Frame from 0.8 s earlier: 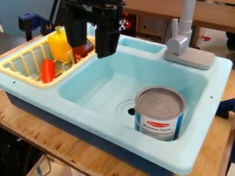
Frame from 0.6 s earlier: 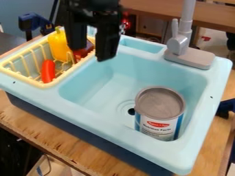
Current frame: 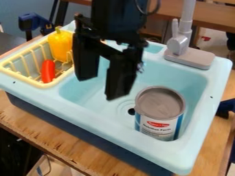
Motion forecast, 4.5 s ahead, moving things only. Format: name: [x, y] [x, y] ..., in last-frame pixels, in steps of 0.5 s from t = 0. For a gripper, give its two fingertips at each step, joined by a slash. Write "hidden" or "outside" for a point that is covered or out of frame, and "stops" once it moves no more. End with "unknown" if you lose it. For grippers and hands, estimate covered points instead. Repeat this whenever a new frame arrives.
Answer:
toy food can with gray lid: [159, 117] [159, 117] [159, 117] [159, 117] [160, 116] [169, 109] [172, 101] [174, 95] [176, 91] [175, 92]
black robot gripper: [89, 78]/[115, 98] [105, 105]/[133, 130] [111, 113]/[137, 136] [116, 119]/[141, 141] [127, 110]/[152, 132] [139, 106]/[164, 126] [139, 100]/[162, 117] [141, 91]/[163, 106] [148, 83]/[169, 98] [138, 78]/[161, 94]

